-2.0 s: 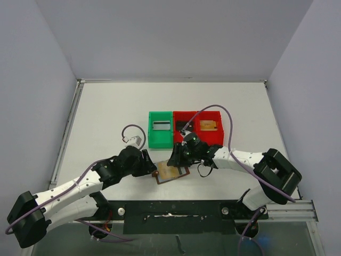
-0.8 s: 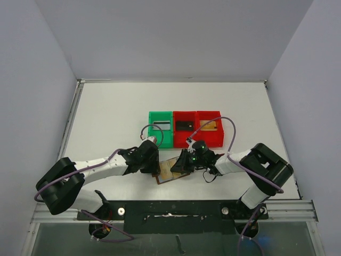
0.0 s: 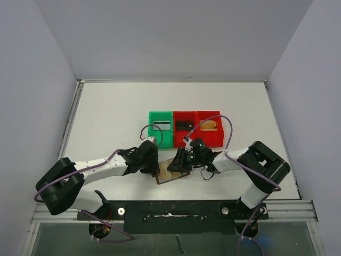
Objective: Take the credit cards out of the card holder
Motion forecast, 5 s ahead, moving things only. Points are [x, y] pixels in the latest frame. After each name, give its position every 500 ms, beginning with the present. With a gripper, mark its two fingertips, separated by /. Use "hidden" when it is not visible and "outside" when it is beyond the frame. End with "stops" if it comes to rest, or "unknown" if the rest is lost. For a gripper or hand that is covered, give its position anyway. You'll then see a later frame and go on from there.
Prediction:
gold credit card: [167, 170] [167, 170] [172, 171] [177, 173] [177, 172] [178, 172] [178, 172] [180, 171] [187, 159] [199, 144] [213, 133]
gold card with black stripe: [179, 167] [179, 167] [181, 170] stops
robot's left gripper: [155, 170]/[159, 170] [155, 170]/[158, 170] [155, 170]/[158, 170] [157, 165]/[165, 167] [171, 161]/[175, 161] [171, 170]/[172, 170] [172, 170]/[172, 170] [171, 170]/[171, 170] [166, 170]/[168, 170] [176, 165]/[181, 166] [175, 172]/[180, 173]
robot's right gripper: [168, 169]/[170, 170] [168, 169]/[168, 169] [174, 168]/[174, 168] [182, 171]/[182, 171] [182, 170]/[182, 170] [183, 170]/[183, 170] [179, 169]/[181, 170] [178, 169]/[178, 169] [186, 162]/[186, 162] [201, 142]/[201, 142] [215, 133]/[215, 133]

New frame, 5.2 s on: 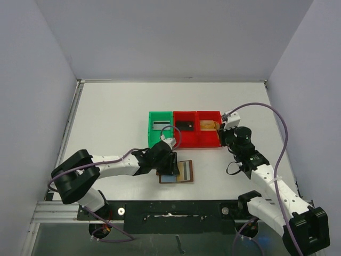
gold credit card: [218, 130] hidden hidden hidden hidden hidden [208, 125] [208, 125] hidden hidden hidden
robot's left gripper: [174, 172]/[179, 173] [172, 164]/[178, 164] [158, 158]/[166, 157] stops
robot's right gripper: [218, 130]/[218, 130] [213, 127]/[213, 127] [211, 121]/[211, 121] [208, 122]/[208, 121] [208, 124]/[208, 122] [208, 125]/[209, 122] [209, 114]/[211, 111] [208, 125]/[210, 125] [204, 133]/[206, 133] [203, 129]/[206, 129] [202, 126]/[206, 126]

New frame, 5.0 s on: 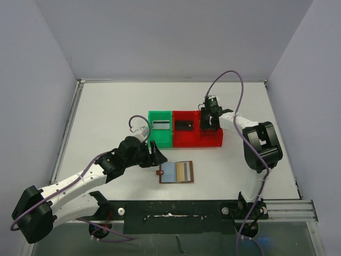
gold card with black stripe: [183, 172] [183, 172] [183, 172] [183, 172] [183, 172] [183, 172] [181, 172] [180, 172] [178, 172] [176, 172] [174, 173]
robot's left gripper: [158, 160]/[166, 159] [158, 160]/[166, 159] [158, 160]/[166, 159] [158, 160]/[167, 159] [162, 161]/[170, 160] [165, 164]/[173, 163] [172, 168]/[179, 167] [174, 170]/[180, 169] [175, 172]/[176, 172] [174, 171]/[174, 171] [170, 173]/[170, 173]
robot's right gripper: [202, 126]/[206, 126] [203, 130]/[207, 130] [204, 127]/[208, 127] [204, 122]/[210, 122] [186, 144]/[191, 144] [183, 166]/[185, 166] [185, 170]/[186, 171] [184, 170]/[185, 170] [183, 169]/[184, 170] stops

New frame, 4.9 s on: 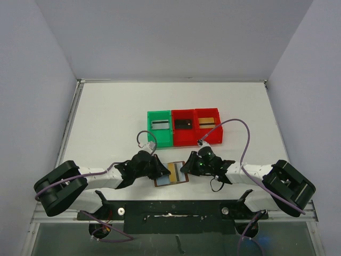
gold card with black stripe: [174, 173] [173, 173] [173, 173] [166, 169] [158, 163] [155, 155] [153, 145] [156, 132] [163, 133] [166, 137] [185, 125]
robot's left gripper: [170, 172]/[170, 172] [170, 172]/[170, 172] [170, 173]/[172, 172] [165, 169]/[165, 169] [158, 163]/[158, 163] [153, 159]/[153, 159] [152, 145]/[152, 145] [156, 133]/[156, 133] [161, 133]/[161, 133] [165, 137]/[165, 137] [160, 139]/[164, 137]
robot's right gripper: [181, 170]/[182, 171] [176, 165]/[178, 166] [175, 169]/[177, 170] [177, 170]/[179, 170] [171, 164]/[174, 164] [170, 160]/[178, 160] [190, 125]/[201, 128] [192, 127]/[201, 132] [174, 137]/[179, 137] [169, 137]/[170, 137] [182, 128]/[182, 128]

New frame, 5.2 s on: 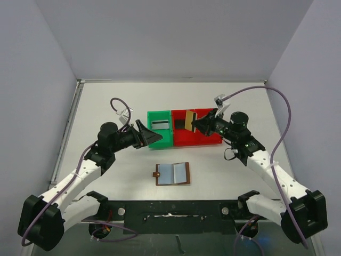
gold card with black stripe: [191, 121] [203, 124] hidden hidden hidden hidden hidden [207, 124] stops
robot's left gripper: [156, 138]/[162, 136] [150, 143]/[158, 141] [149, 142]/[158, 140] [149, 142]/[157, 141] [149, 143]/[157, 141] [149, 143]/[157, 142] [152, 148]/[160, 146] [153, 152]/[161, 150] [155, 164]/[165, 162] [158, 174]/[167, 172] [159, 177]/[167, 177]
robot's right gripper: [192, 122]/[192, 122] [211, 125]/[211, 125] [211, 120]/[211, 120] [208, 118]/[208, 118] [207, 120]/[207, 119] [206, 123]/[207, 119] [205, 125]/[207, 120] [204, 115]/[213, 106] [184, 146]/[193, 147] [178, 166]/[184, 167] [177, 167]/[180, 168]

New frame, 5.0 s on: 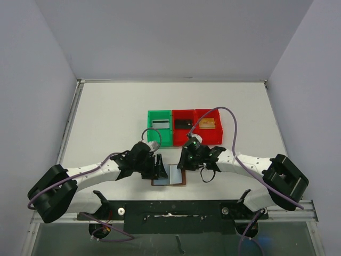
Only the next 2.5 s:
robot's left gripper: [159, 177]/[167, 177] [158, 176]/[166, 175] [155, 177]/[164, 176] [152, 177]/[161, 177] [159, 178]/[166, 178] [161, 177]/[166, 177]

